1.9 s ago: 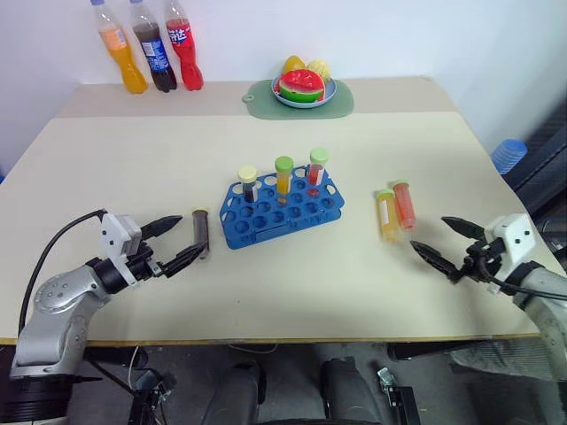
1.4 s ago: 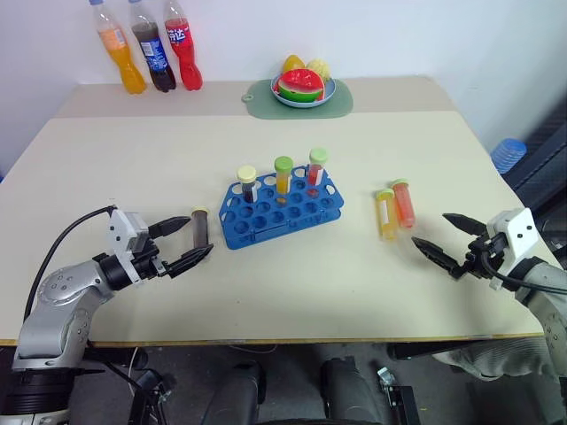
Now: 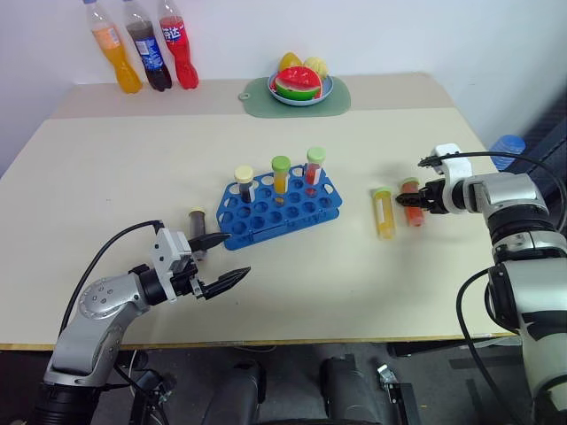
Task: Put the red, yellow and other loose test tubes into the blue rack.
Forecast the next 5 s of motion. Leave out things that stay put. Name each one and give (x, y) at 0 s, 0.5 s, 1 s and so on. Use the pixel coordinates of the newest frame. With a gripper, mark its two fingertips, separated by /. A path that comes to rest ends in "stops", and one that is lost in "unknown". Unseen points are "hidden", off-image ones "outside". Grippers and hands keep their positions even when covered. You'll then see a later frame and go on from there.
red test tube with green cap: (413, 203) (411, 156) (365, 151) (327, 171) (322, 175) (322, 182) (321, 193) (326, 196) stops
yellow test tube with green cap: (384, 213) (384, 213) hidden (384, 213) (380, 213) (378, 212) (379, 212) (383, 213) (384, 213) (365, 208) (335, 200)
left gripper: (232, 234)/(251, 267) (231, 231)/(250, 264) (226, 232)/(246, 265) (218, 232)/(238, 265) (214, 233)/(235, 266) (213, 234)/(234, 266) (214, 234)/(236, 266) (230, 240)/(249, 274) (245, 242)/(259, 280) (246, 244)/(260, 283) (241, 246)/(255, 283)
right gripper: (395, 198)/(403, 199) (394, 149)/(407, 144) (350, 140)/(370, 135) (316, 159)/(337, 157) (312, 163)/(333, 161) (303, 169)/(331, 166) (291, 188)/(322, 169) (348, 198)/(374, 178) (370, 205)/(380, 198) (353, 200)/(362, 195) (320, 190)/(336, 183)

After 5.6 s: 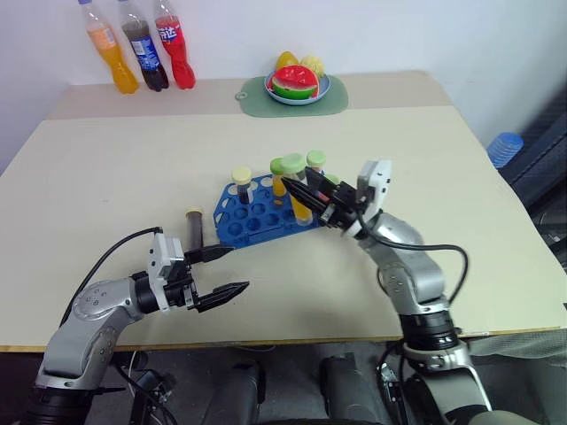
red test tube with green cap: (327, 197) (324, 192) (323, 190) (326, 191) (328, 192) (331, 193) (334, 194) (335, 195) (338, 195) stops
yellow test tube with green cap: (299, 189) (285, 188) (280, 189) (289, 197) (294, 206) (296, 206) (298, 206) (300, 205) (303, 206) stops
dark test tube with cream cap: (195, 234) (193, 236) (192, 236) (192, 236) (194, 235) (196, 234) (199, 233) (201, 227) (207, 202) (259, 201) (270, 207)
blue test tube rack: (276, 209) (273, 208) (273, 208) (275, 210) (278, 210) (280, 210) (283, 211) (284, 211) (287, 210) stops
left gripper: (235, 247)/(250, 282) (226, 243)/(245, 277) (219, 242)/(241, 274) (213, 233)/(237, 264) (193, 217)/(222, 237) (200, 217)/(218, 230) (206, 217)/(215, 224) (206, 210)/(214, 215) (210, 180)/(223, 186) (254, 184)/(273, 195) (264, 194)/(284, 202)
right gripper: (281, 178)/(305, 167) (269, 176)/(291, 169) (266, 177)/(287, 171) (275, 189)/(295, 180) (277, 205)/(295, 182) (300, 226)/(314, 198) (324, 246)/(332, 214) (336, 257)/(342, 223) (341, 258)/(348, 226) (354, 257)/(361, 225) (359, 256)/(368, 224)

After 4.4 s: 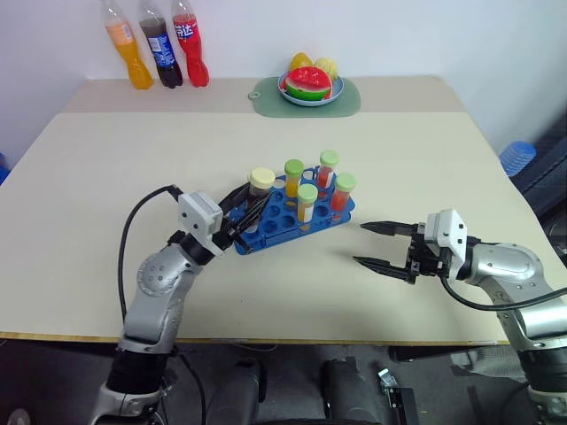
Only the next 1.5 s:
dark test tube with cream cap: (257, 200) (268, 206) (273, 210) (270, 217)
left gripper: (252, 182)/(271, 193) (262, 192)/(282, 201) (256, 203)/(279, 214) (206, 228)/(234, 255)
right gripper: (353, 257)/(360, 225) (358, 256)/(366, 224) (362, 255)/(372, 224) (366, 256)/(380, 230)

